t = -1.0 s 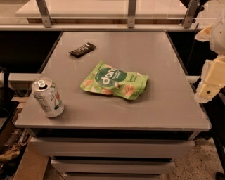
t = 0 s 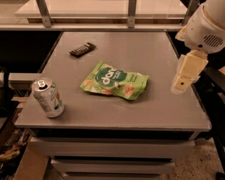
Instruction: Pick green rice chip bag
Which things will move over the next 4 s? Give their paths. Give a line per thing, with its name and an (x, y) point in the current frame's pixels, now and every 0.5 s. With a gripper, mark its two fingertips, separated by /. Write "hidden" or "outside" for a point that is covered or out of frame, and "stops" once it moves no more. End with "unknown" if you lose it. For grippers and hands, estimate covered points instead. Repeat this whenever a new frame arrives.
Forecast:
green rice chip bag: (115, 82) (115, 82) (115, 82) (115, 82) (114, 81) (117, 78) (122, 72) (126, 63) (130, 53)
robot gripper: (176, 91)/(177, 37) (151, 89)/(155, 43) (131, 88)/(136, 50) (124, 91)/(128, 61) (122, 94)/(124, 69) (124, 90)/(126, 75) (129, 82)/(129, 76) (133, 72)/(133, 67) (137, 63)/(137, 58)

